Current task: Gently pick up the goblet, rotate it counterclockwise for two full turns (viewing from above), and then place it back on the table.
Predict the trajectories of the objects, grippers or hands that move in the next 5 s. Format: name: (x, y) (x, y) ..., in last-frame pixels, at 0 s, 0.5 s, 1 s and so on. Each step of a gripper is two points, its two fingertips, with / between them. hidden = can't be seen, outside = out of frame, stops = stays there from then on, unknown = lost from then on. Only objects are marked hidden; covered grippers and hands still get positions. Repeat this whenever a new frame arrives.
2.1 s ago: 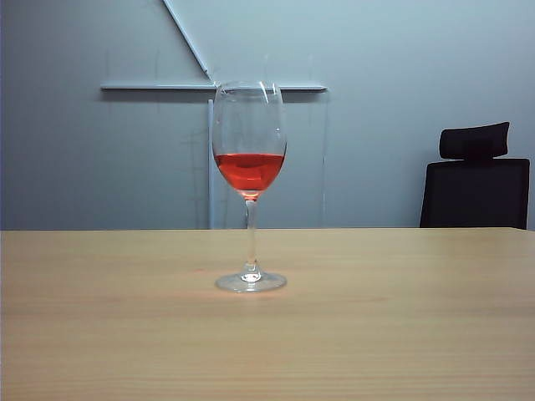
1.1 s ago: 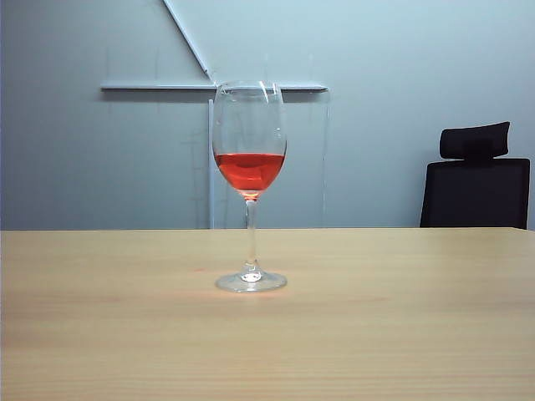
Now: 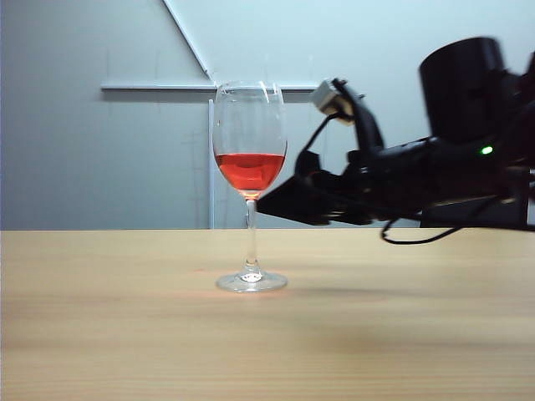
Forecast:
goblet with red liquid: (250, 180) (249, 180) (248, 180) (247, 180) (246, 178) (242, 174) (252, 163) (259, 145) (253, 153) (261, 137) (295, 88)
robot's right gripper: (258, 206)/(293, 208) (228, 210)/(263, 211) (225, 214)/(255, 216) (231, 212)/(250, 214) (231, 207)/(243, 209) (226, 208)/(230, 209) (243, 188)/(246, 190) (249, 168)/(252, 170) (255, 185)/(259, 185) (257, 168)/(262, 168) (278, 117)/(282, 120)

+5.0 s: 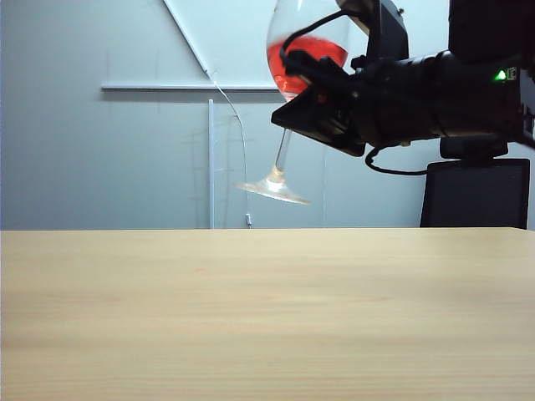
goblet with red liquid: (297, 86) (290, 116) (270, 127) (249, 133) (234, 115) (256, 94) (266, 111) (252, 149) (247, 172) (251, 179) (250, 180)
robot's right gripper: (277, 117)/(282, 119) (270, 147)/(274, 150) (252, 160)/(257, 162) (242, 174)/(246, 175) (226, 157)/(230, 157) (241, 124)/(245, 126) (252, 153)/(256, 154) (236, 187)/(240, 187) (238, 206)/(242, 205) (236, 208)/(245, 207) (244, 216)/(271, 213)

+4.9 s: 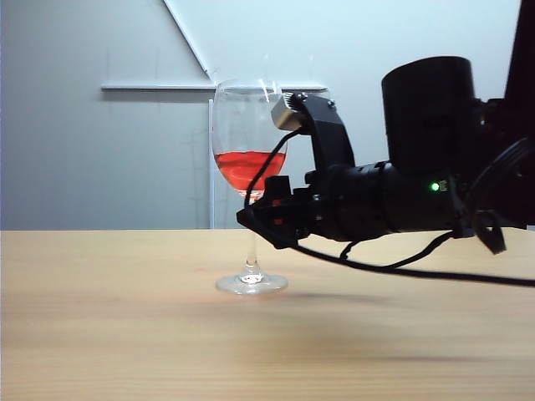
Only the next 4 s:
robot's right gripper: (240, 217)/(265, 214) (319, 179)/(354, 175) (408, 73)/(409, 73) (461, 48)/(461, 48) (461, 51)/(462, 51) (487, 42)/(488, 42) outside outside outside

